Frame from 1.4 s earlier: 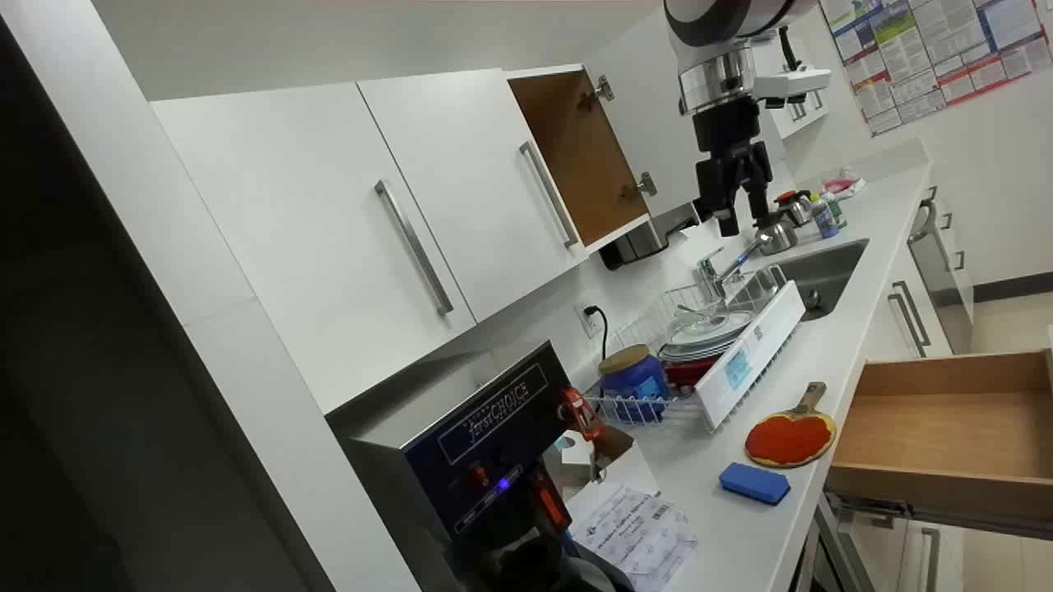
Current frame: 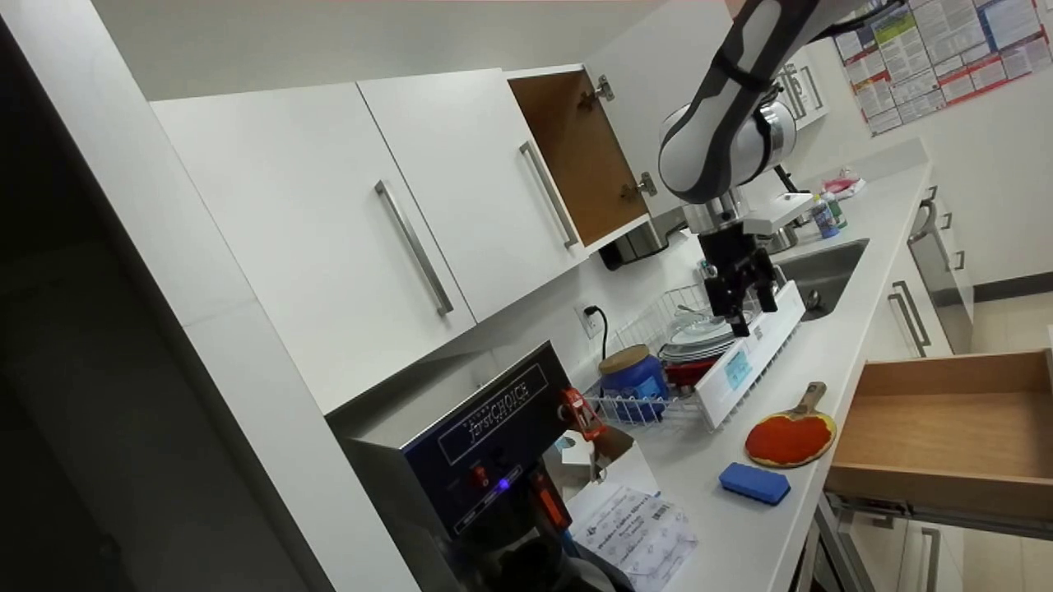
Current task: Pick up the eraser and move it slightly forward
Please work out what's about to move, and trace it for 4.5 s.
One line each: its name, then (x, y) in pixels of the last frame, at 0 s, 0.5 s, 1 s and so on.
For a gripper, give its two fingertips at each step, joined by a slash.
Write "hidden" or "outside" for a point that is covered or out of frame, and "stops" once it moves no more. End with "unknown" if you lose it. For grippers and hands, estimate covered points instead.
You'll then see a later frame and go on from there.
blue eraser: (754, 483) (754, 483) (754, 483) (754, 483) (753, 484) (752, 486) (740, 477) (711, 454) (686, 448) (692, 472)
gripper: (768, 312)/(743, 335) (769, 318)/(745, 342) (762, 372)/(742, 399) (755, 422)/(741, 454) (742, 448)/(729, 481) (738, 470)/(728, 497) (733, 476)/(725, 495) (707, 447)/(690, 460) (687, 435)/(663, 443) (697, 448)/(665, 455)

